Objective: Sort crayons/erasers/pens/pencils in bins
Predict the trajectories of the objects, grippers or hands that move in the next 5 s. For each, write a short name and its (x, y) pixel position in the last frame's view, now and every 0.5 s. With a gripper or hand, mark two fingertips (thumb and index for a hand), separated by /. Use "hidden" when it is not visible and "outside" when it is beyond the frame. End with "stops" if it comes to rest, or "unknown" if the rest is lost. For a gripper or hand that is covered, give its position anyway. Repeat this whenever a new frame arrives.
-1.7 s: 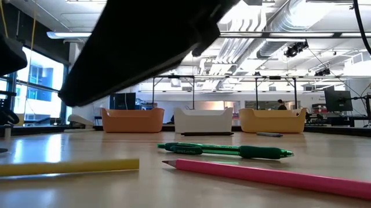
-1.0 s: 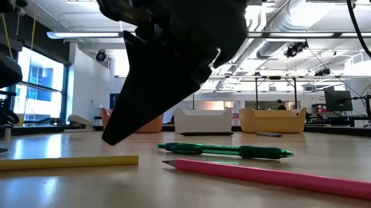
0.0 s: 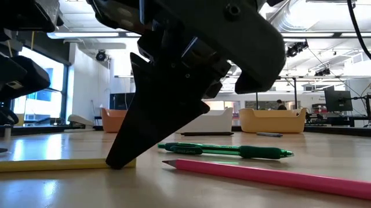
yellow pencil: (65, 165) (59, 136) (56, 127) (88, 102) (168, 72) (190, 85) (202, 102) (203, 112) hidden hidden hidden
hand on the left: outside outside outside outside outside outside (10, 51)/(24, 39) (2, 134)/(10, 122) (22, 86)/(37, 97) outside outside
robot's left gripper: (24, 145)/outside (20, 150)/outside (12, 149)/(9, 149) (65, 127)/(65, 127) (163, 83)/(163, 83) (184, 84)/(184, 84) (194, 100)/(194, 100) (192, 112)/(192, 112) (193, 109)/(195, 110) (198, 80)/(198, 80) (172, 60)/(172, 60)
robot's right gripper: (115, 163)/(115, 163) (101, 126)/(101, 126) (95, 122)/(95, 122) (154, 30)/(155, 35) (213, 44)/(213, 44) (232, 53)/(232, 53) (234, 62)/(234, 62) (234, 60)/(234, 60) (233, 61)/(233, 61) (230, 75)/(230, 75) (226, 75)/(226, 75)

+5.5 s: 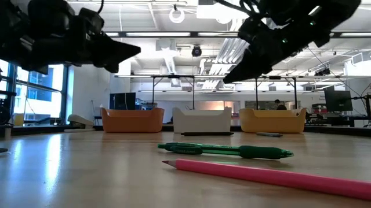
black pen: (207, 134) (207, 134) (206, 134) (193, 113) (182, 82) (178, 63) (177, 59) (178, 58) (178, 57) (159, 63) (138, 83)
robot's left gripper: (142, 51)/(142, 51) (139, 51)/(139, 51) (139, 54)/(139, 54) (140, 54)/(140, 54) (140, 59)/(140, 58) (154, 49)/(155, 41) (169, 52)/(171, 43) (171, 46)/(173, 41) (171, 40)/(171, 38) (158, 41)/(159, 40) (140, 66)/(141, 66)
robot's right gripper: (223, 82)/(223, 82) (222, 119)/(223, 118) (226, 134)/(226, 133) (218, 121)/(218, 122) (196, 94)/(196, 94) (188, 74)/(188, 74) (187, 72)/(187, 72) (187, 71)/(187, 72) (188, 75)/(188, 80) (190, 83)/(192, 90) (191, 87)/(191, 87)

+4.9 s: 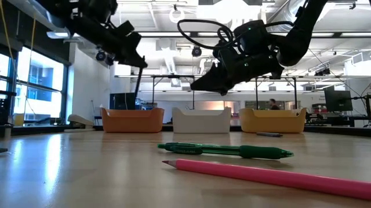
black pen: (139, 80) (133, 98) (134, 107) (138, 111) hidden hidden hidden hidden hidden hidden hidden
dark gray crayon: (270, 135) (270, 135) (270, 135) (270, 135) (270, 135) (270, 135) (270, 135) (270, 135) (270, 135) (268, 135) (265, 105)
robot's left gripper: (143, 64)/(143, 63) (140, 82)/(141, 83) (141, 98)/(141, 98) (140, 107)/(140, 107) (137, 103)/(138, 106) (147, 79)/(147, 79) (140, 54)/(140, 54) (135, 44)/(135, 44) stops
robot's right gripper: (191, 86)/(191, 87) (192, 89)/(192, 89) (192, 89)/(192, 89) (192, 90)/(192, 90) (192, 91)/(192, 91) (198, 97)/(198, 97) (211, 94)/(211, 94) (275, 110)/(277, 111) (269, 132)/(275, 132) (272, 137)/(273, 137) (265, 102)/(266, 102)

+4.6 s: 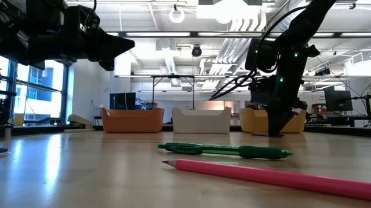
dark gray crayon: (268, 135) (264, 98) hidden hidden hidden hidden hidden hidden hidden hidden hidden
robot's left gripper: (136, 45)/(136, 45) (136, 45)/(136, 45) (136, 45)/(136, 45) (136, 45)/(136, 45) (136, 45)/(136, 45) (136, 46)/(136, 46) (158, 42)/(158, 42) (167, 45)/(167, 45) (167, 45)/(167, 45) (168, 47)/(168, 47) (169, 53)/(169, 53)
robot's right gripper: (272, 136)/(272, 136) (267, 94)/(268, 94) (269, 111)/(269, 111) (270, 124)/(270, 124) (267, 119)/(269, 117) (261, 108)/(262, 108) (322, 101)/(322, 101) outside outside outside outside

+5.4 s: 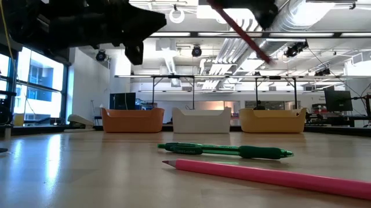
reddish-pink pencil: (239, 31) (212, 21) (204, 15) (193, 34) (189, 67) (194, 92) (198, 103) hidden hidden hidden hidden
robot's left gripper: (168, 25)/(167, 23) outside outside outside (191, 43)/(191, 43) (202, 73)/(202, 73) (202, 92)/(202, 92) (201, 95)/(202, 95) (203, 88)/(203, 88) (191, 71)/(191, 71) (163, 53)/(163, 53)
robot's right gripper: (213, 5)/(213, 5) outside outside outside (252, 38)/(253, 38) (256, 55)/(256, 55) (246, 80)/(246, 80) (244, 83)/(244, 83) (244, 85)/(244, 85) (245, 78)/(245, 78) (250, 60)/(250, 60)

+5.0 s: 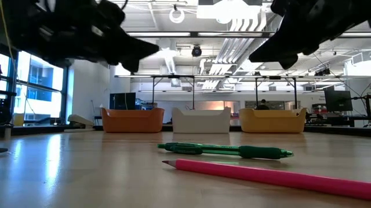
green pen: (225, 150) (225, 150) (223, 150) (208, 128) (183, 76) (157, 24) (148, 16) (144, 12) (145, 12) (144, 28) (140, 70)
robot's left gripper: (163, 53)/(163, 53) (149, 36)/(149, 36) (150, 40)/(150, 40) (153, 38)/(153, 38) (148, 29)/(148, 29) (135, 21)/(134, 17) (138, 5)/outside outside outside (142, 4)/(142, 4) (141, 59)/(142, 59)
robot's right gripper: (250, 60)/(250, 60) (261, 101)/(259, 103) (264, 158)/(259, 155) (252, 136)/(251, 136) (199, 75)/(199, 76) (166, 35)/(166, 35) (153, 25)/(153, 26) (151, 25)/(151, 25) (149, 22)/(151, 27) (174, 51)/(179, 59) (216, 72)/(216, 73)

